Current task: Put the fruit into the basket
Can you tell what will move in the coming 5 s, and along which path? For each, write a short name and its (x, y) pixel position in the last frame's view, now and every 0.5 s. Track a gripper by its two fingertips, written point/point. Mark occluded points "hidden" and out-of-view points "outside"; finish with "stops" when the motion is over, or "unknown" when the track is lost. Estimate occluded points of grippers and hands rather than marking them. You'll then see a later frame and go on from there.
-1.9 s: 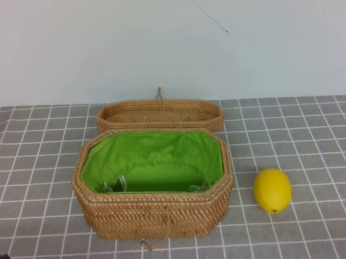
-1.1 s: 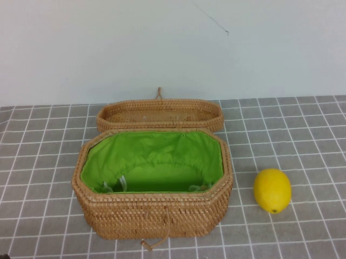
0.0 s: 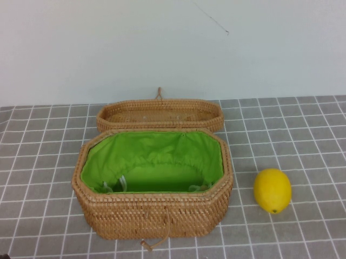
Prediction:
yellow lemon: (272, 190) (272, 190) (272, 190) (272, 190) (272, 190) (272, 190) (272, 190) (272, 190) (273, 191) (273, 191) (277, 174)
black robot gripper: outside outside outside outside outside outside (309, 182)/(340, 180) (271, 184)/(307, 183) (255, 189)/(294, 188) (254, 196)/(294, 196) (257, 182)/(296, 179)

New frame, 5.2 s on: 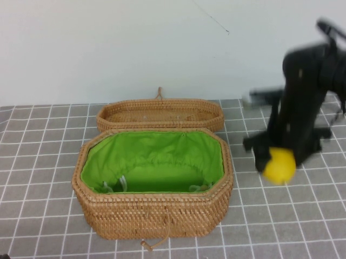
yellow lemon: (279, 163) (239, 165) (198, 168) (158, 170) (158, 174) (159, 177) stops
black robot gripper: (259, 171)/(298, 166) (224, 177)/(253, 166) (188, 183)/(208, 166) (152, 189)/(163, 166) (174, 130)/(185, 116) (195, 72)/(208, 67) outside outside outside outside outside

